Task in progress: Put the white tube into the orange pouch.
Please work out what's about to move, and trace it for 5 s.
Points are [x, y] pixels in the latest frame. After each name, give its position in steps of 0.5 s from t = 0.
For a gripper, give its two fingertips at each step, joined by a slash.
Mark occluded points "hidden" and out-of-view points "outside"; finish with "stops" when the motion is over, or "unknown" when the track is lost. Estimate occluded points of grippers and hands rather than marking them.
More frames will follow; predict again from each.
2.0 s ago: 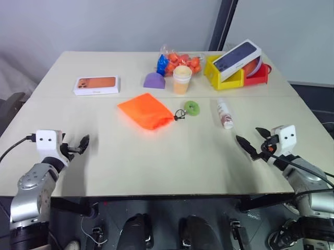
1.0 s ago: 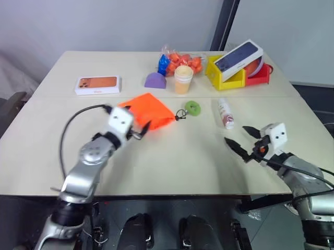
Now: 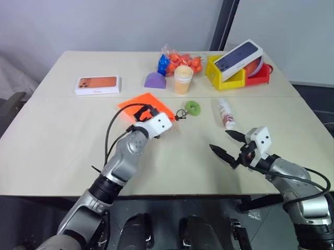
orange drawstring pouch: [147, 110] [146, 110] [147, 110] [147, 110] [147, 111] [148, 112] [148, 115] [144, 115] [142, 119] [137, 125] [137, 125]
white tube: [225, 114] [225, 114] [225, 113] [225, 113] [208, 119] [179, 131] [160, 124] [150, 121] [145, 125] [138, 131] [139, 130]
green ring charm: [192, 108] [192, 108] [192, 108] [192, 108] [192, 108] [192, 108] [190, 108] [188, 110] [182, 112] [178, 120] [177, 120]
left gripper: [159, 125]/[140, 114] [154, 124]/[145, 118] [153, 123]/[151, 121] [154, 122]/[152, 120] [156, 122]/[154, 120] [159, 122]/[157, 120] [160, 129]/[159, 127] [151, 134]/[150, 133] [142, 136]/[141, 134] [129, 143]/[128, 142] [134, 142]/[133, 141]
right gripper: [209, 144]/[225, 130] [209, 135]/[227, 122] [217, 124]/[232, 116] [221, 120]/[231, 117] [206, 128]/[215, 124] [181, 141]/[189, 134] [163, 133]/[171, 125] [153, 132]/[164, 118] [164, 146]/[177, 131] [174, 136]/[186, 120] [158, 144]/[159, 142]

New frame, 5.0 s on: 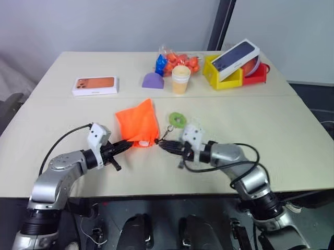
orange drawstring pouch: [137, 125] [135, 124] [132, 130] [133, 128] stops
green ring charm: [177, 120] [175, 120] [174, 121] [173, 121] [177, 121] [181, 117] [180, 105] [179, 103] [178, 103] stops
left gripper: [134, 142]/[133, 141] [135, 141]/[134, 140] [126, 151]/[125, 150] [130, 151]/[122, 142] [126, 137]/[116, 130] [139, 143]/[127, 128] [154, 143]/[148, 125] [160, 143]/[155, 128] [161, 143]/[157, 133] [161, 140]/[160, 137] [163, 144]/[158, 134]
right gripper: [158, 144]/[159, 142] [140, 143]/[141, 141] [156, 143]/[157, 142] [169, 127]/[176, 118] [177, 127]/[181, 123] [182, 124]/[185, 121] [181, 112]/[184, 109] [179, 110]/[183, 106] stops

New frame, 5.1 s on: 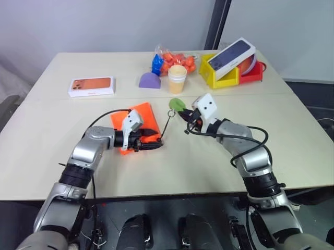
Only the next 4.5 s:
green ring charm: [177, 105] [177, 105] [177, 105] [177, 105] [177, 105] [178, 104] [178, 104] [183, 113] [186, 122] [186, 128]
left gripper: [164, 144]/[158, 133] [162, 143]/[159, 137] [160, 144]/[159, 141] [162, 148]/[158, 138] [166, 147]/[162, 137] [161, 145]/[158, 139] [155, 142]/[154, 140] [150, 146]/[145, 137] [135, 142]/[125, 132] [105, 132]/[90, 129]
right gripper: [178, 111]/[182, 108] [178, 111]/[182, 108] [178, 111]/[182, 108] [178, 111]/[182, 108] [178, 111]/[182, 108] [178, 111]/[182, 108] [178, 110]/[182, 108] [181, 114]/[190, 106] [187, 125]/[200, 114] [199, 141]/[210, 129]

